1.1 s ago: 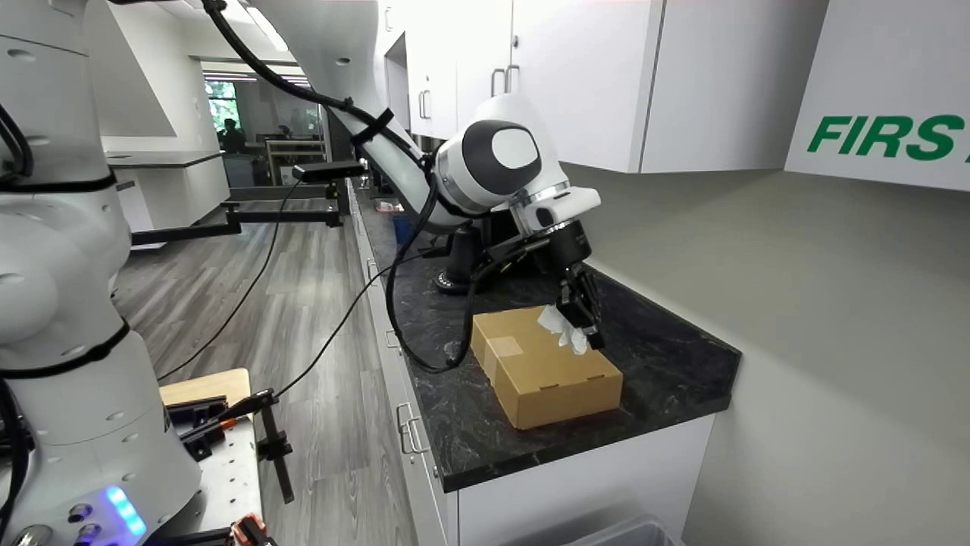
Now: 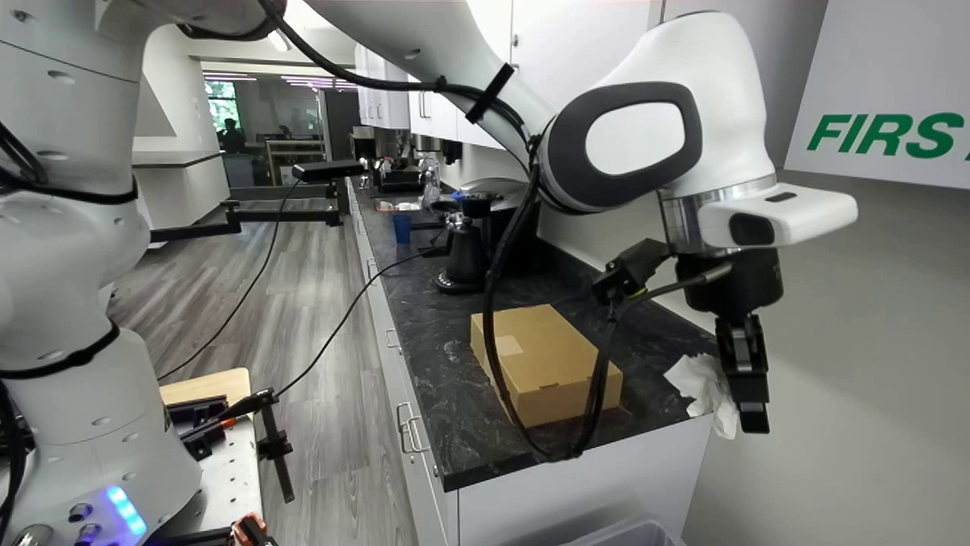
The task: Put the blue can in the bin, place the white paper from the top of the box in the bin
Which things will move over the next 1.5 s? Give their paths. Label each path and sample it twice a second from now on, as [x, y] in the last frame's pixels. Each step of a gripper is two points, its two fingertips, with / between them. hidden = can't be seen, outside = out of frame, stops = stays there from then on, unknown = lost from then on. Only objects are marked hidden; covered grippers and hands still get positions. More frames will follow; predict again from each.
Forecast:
gripper: [756, 430]/[755, 427] [788, 479]/[781, 456] [810, 494]/[791, 446] [808, 495]/[787, 442]

